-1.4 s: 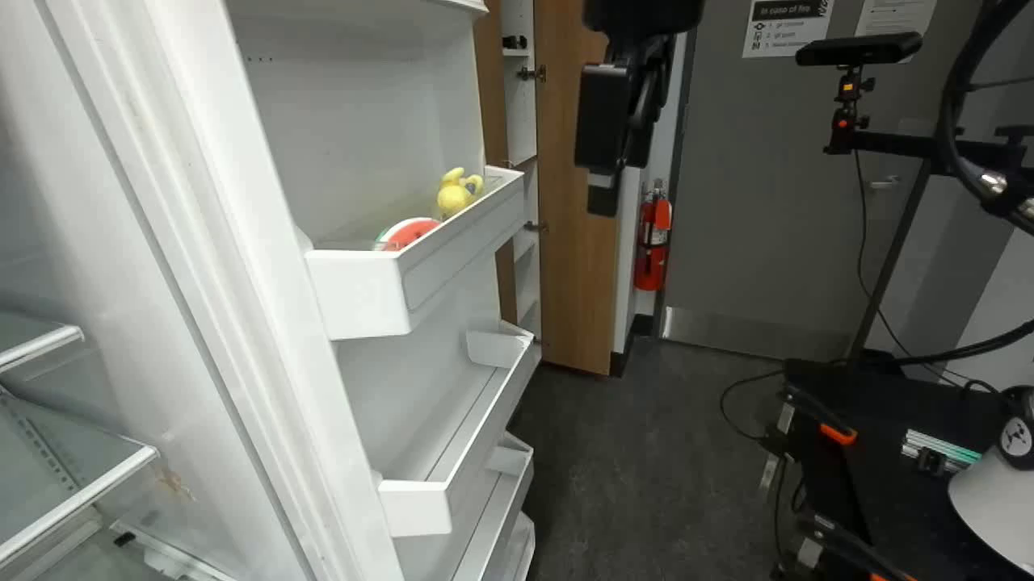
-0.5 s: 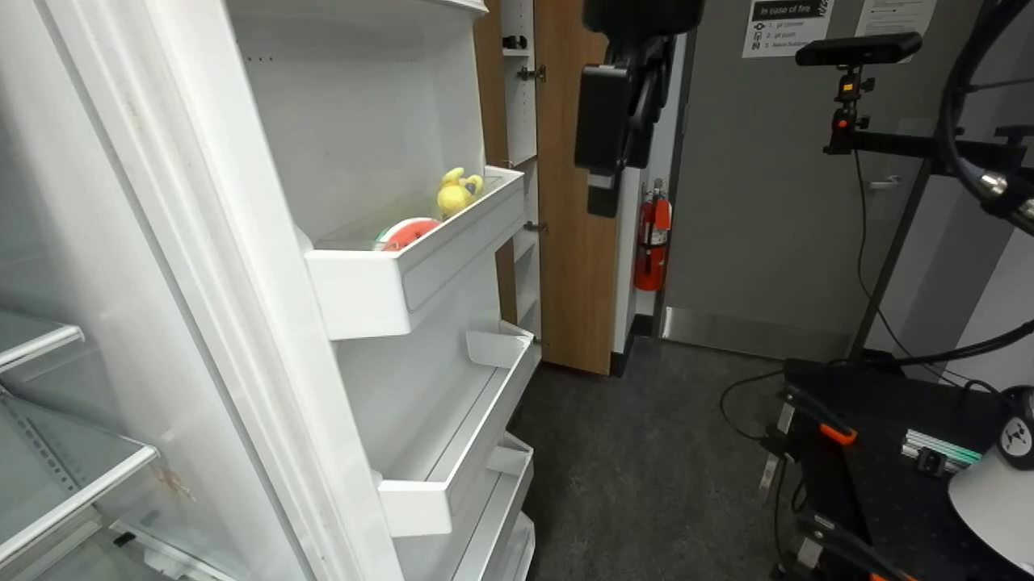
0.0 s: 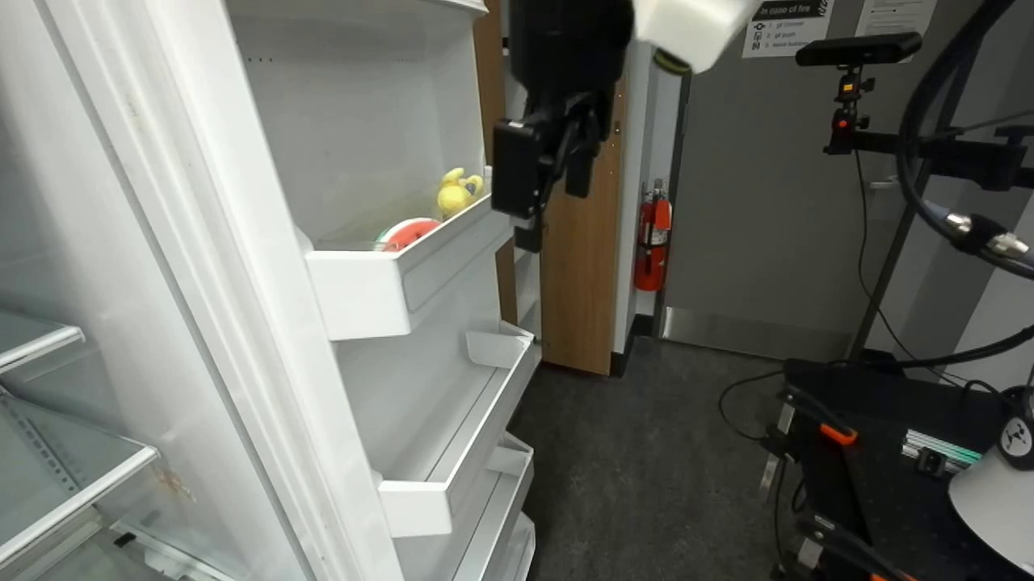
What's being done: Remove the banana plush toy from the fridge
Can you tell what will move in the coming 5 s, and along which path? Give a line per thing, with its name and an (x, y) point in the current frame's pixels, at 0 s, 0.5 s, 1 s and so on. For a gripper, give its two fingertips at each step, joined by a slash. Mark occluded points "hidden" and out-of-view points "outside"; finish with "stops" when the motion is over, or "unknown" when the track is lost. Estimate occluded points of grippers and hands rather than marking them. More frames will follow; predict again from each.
black robot gripper: (527, 249)/(577, 194) (479, 233)/(529, 184) (431, 217)/(482, 175) (386, 202)/(438, 166) (388, 203)/(439, 168) (393, 207)/(447, 173) (411, 198)/(465, 167) (420, 190)/(473, 161) (420, 192)/(473, 161) (423, 190)/(476, 161) (432, 188)/(487, 163)

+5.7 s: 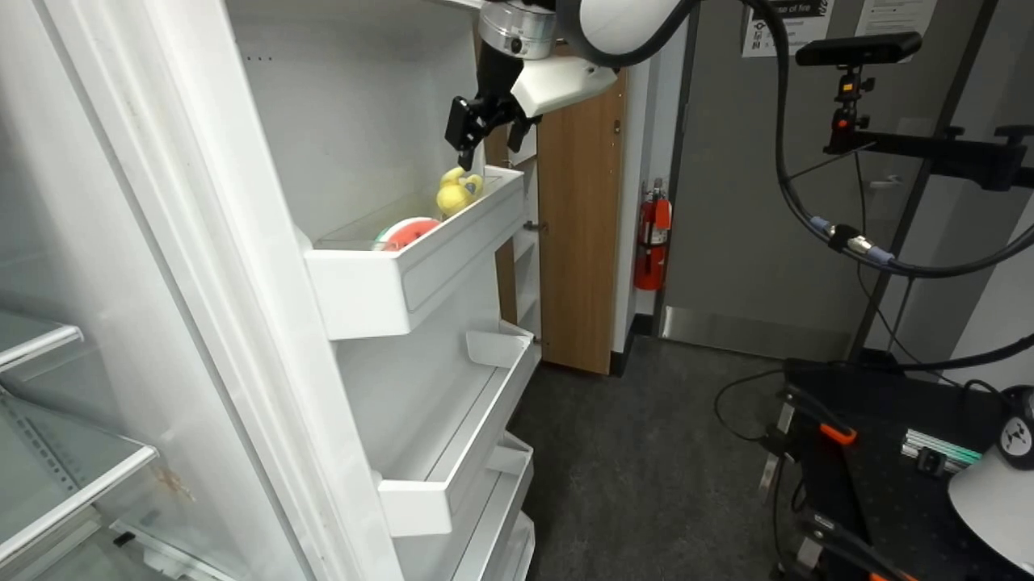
black robot gripper: (464, 169)/(514, 150) (472, 169)/(517, 154) (461, 180)/(507, 164) (450, 192)/(492, 174) (453, 197)/(484, 183) (456, 195)/(476, 184) (460, 184)/(468, 178) (452, 188)/(477, 174) (442, 196)/(487, 175) (446, 194)/(481, 178) (455, 189)/(469, 180)

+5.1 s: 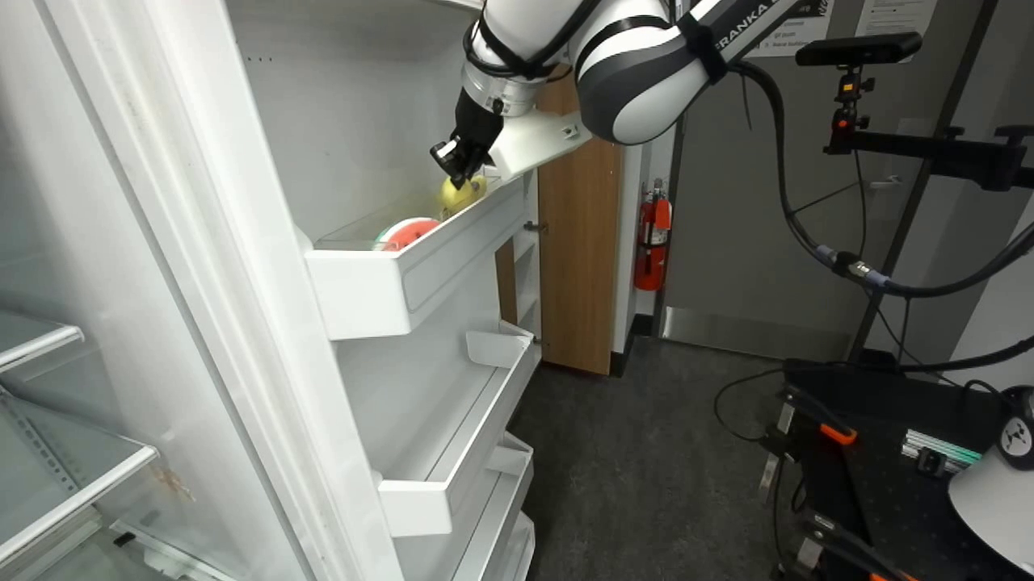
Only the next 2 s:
yellow banana plush toy: (462, 199) (452, 183) (457, 173) (485, 171) (513, 168)
black robot gripper: (457, 187)/(465, 181) (447, 172)/(456, 166) (453, 160)/(463, 153) (483, 153)/(494, 145) (512, 146)/(525, 136)

